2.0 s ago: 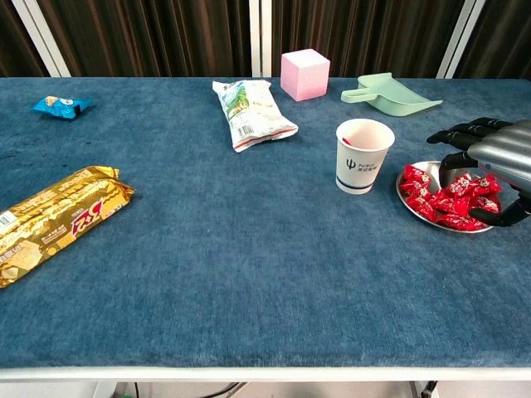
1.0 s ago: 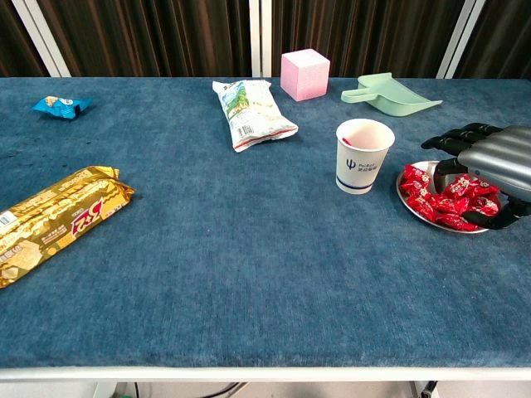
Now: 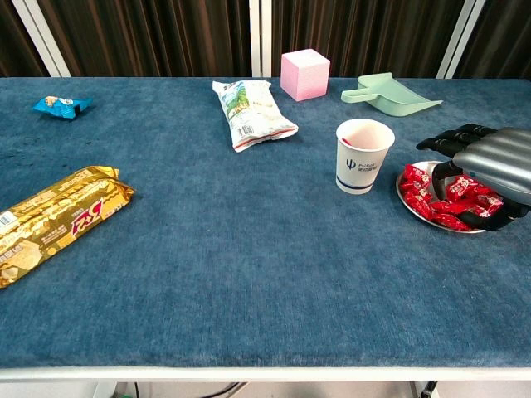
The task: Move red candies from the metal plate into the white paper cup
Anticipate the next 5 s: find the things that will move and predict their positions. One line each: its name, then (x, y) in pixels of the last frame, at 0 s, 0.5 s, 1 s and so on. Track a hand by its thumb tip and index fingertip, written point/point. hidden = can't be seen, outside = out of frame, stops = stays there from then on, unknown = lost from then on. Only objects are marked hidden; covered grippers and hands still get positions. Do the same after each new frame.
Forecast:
red wrapped candy: (451, 207) (449, 206) (446, 128) (392, 112) (362, 147) stops
red wrapped candy: (460, 187) (464, 186) (457, 188) (455, 188) (455, 188) (455, 188) (455, 188) (457, 189) (454, 168) (416, 109) (372, 134)
silver and black robot hand: (458, 216)/(441, 199) (455, 206)/(447, 197) (452, 130)/(444, 119) (399, 112)/(391, 102) (414, 133)/(378, 83) (483, 163)/(446, 121) (482, 189)/(449, 156) (467, 196)/(450, 175) (460, 172)/(455, 159) (425, 107)/(418, 87) (406, 116)/(374, 70)

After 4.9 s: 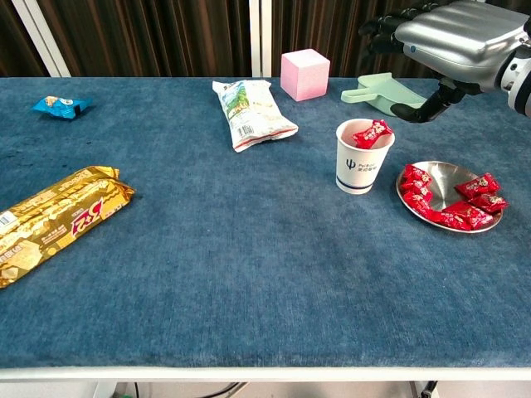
red wrapped candy: (490, 203) (490, 203) (490, 203) (490, 203) (490, 203) (490, 204) (484, 182) (445, 117) (387, 109) hidden hidden
silver and black robot hand: (392, 109)/(362, 65) (463, 145)/(423, 91) (504, 197)/(462, 154) (502, 216)/(472, 187) (498, 211)/(475, 190) (497, 209)/(482, 196) (493, 187)/(477, 175) (454, 122)/(440, 110) (395, 116)/(377, 97) (410, 128)/(373, 87) (488, 150)/(453, 115)

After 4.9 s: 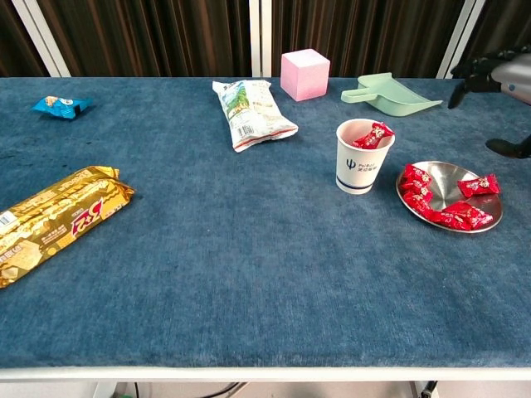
red wrapped candy: (479, 186) (479, 186) (479, 187) (479, 188) (469, 151) (414, 106) (371, 107) (357, 130) (355, 134) stops
silver and black robot hand: (487, 144)/(451, 107) (493, 175)/(463, 147) (493, 195)/(471, 175) (487, 197)/(475, 180) (476, 156)/(469, 142) (420, 112)/(416, 97) (380, 114)/(372, 98) (377, 123)/(358, 101) (450, 144)/(426, 119) (485, 187)/(458, 161) (465, 203)/(437, 175)

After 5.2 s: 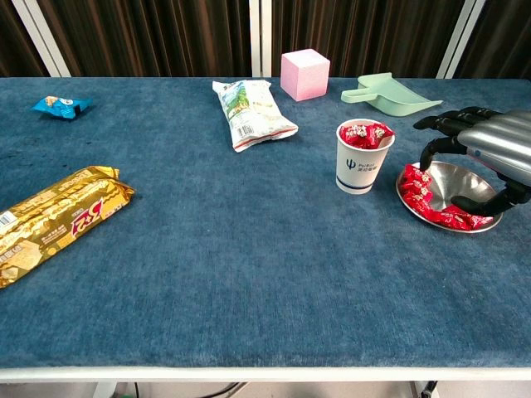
red wrapped candy: (416, 190) (421, 191) (438, 191) (451, 189) (450, 188) (452, 190) (449, 171) (432, 116) (384, 114) (369, 127) (361, 130)
silver and black robot hand: (452, 200)/(423, 170) (438, 206)/(412, 178) (453, 211)/(430, 188) (471, 203)/(449, 182) (470, 193)/(450, 172) (459, 197)/(445, 179) (450, 176)/(443, 162) (432, 121)/(426, 106) (386, 121)/(379, 105) (370, 133)/(364, 119) (367, 136)/(361, 121)

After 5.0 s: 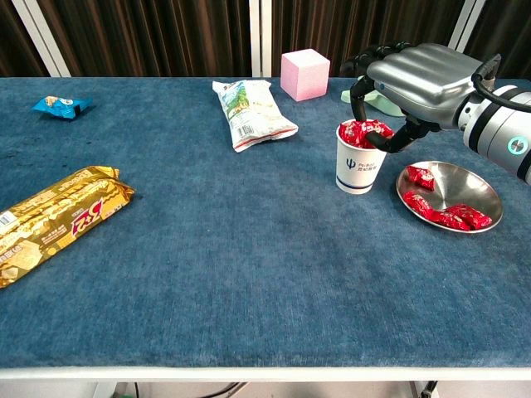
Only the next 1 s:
silver and black robot hand: (367, 136)/(361, 121) (370, 135)/(349, 111) (452, 107)/(428, 36)

